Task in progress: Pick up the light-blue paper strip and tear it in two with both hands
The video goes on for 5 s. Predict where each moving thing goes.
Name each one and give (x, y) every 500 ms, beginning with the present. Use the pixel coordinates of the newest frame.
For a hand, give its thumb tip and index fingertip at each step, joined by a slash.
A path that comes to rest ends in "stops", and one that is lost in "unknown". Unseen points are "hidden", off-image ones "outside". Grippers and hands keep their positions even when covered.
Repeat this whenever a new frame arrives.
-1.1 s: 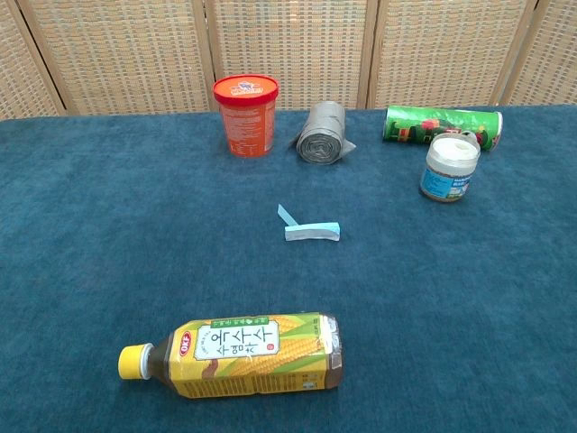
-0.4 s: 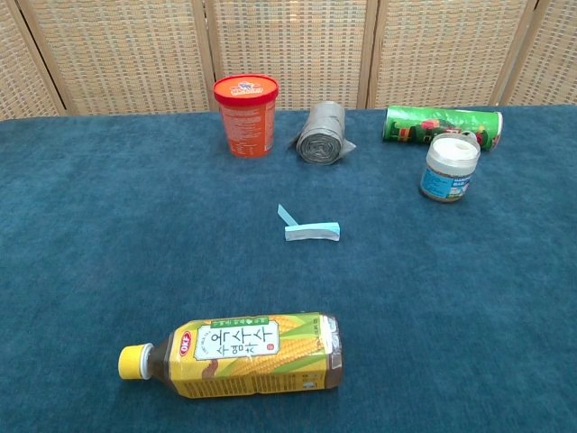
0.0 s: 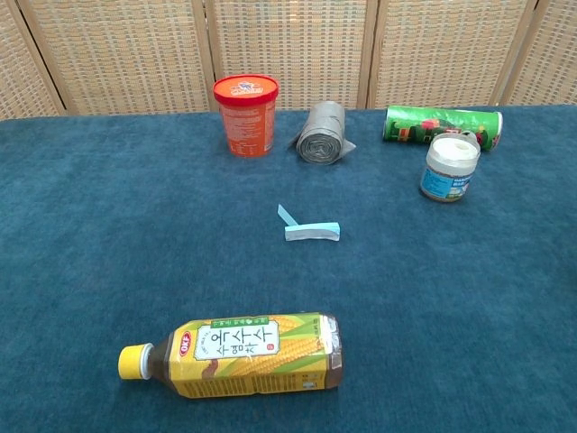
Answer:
light-blue paper strip pad: (312, 231) (312, 231) (312, 231) (312, 231) (312, 231) (312, 231) (307, 227) (285, 204) (276, 207) (271, 216) (270, 217)
thin light-blue paper slip: (288, 216) (288, 216) (288, 216) (288, 216) (288, 216) (287, 216) (281, 211) (253, 189) (246, 190) (240, 201) (239, 200)
left robot hand: outside outside outside outside outside outside outside outside (88, 142)/(140, 75) (155, 183)/(197, 135) (197, 210)/(231, 167)
right robot hand: outside (507, 184)/(466, 125) (385, 215)/(369, 188) (341, 232)/(330, 208) (327, 239)/(321, 223) (329, 235)/(327, 226) (325, 228)/(325, 221) (307, 202)/(304, 196) (297, 205)/(295, 198) (292, 213)/(290, 206) (290, 216)/(288, 207)

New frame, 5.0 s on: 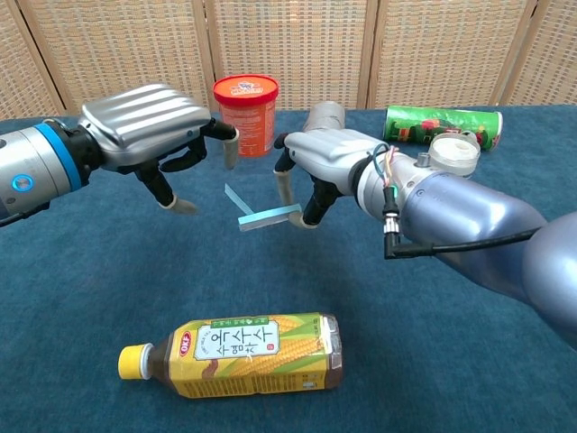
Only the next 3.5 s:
light-blue paper strip pad: (270, 217) (272, 217) (276, 213) (281, 211) (289, 204) (319, 207) (317, 221) (323, 234)
thin light-blue paper slip: (239, 200) (241, 201) (244, 197) (244, 198) (235, 192) (160, 178) (120, 250) (120, 250)
left robot hand: (197, 210)/(231, 167) (217, 215)/(241, 181) (237, 212)/(248, 193) (240, 198)/(239, 194) (226, 192)/(225, 189) (151, 178)/(148, 173) (73, 194)/(92, 159) (11, 65)/(23, 0)
right robot hand: (290, 216)/(288, 207) (292, 215)/(290, 207) (297, 211)/(295, 204) (302, 211)/(300, 203) (310, 208)/(309, 200) (339, 205)/(337, 198) (338, 216)/(327, 193) (389, 169)/(353, 73)

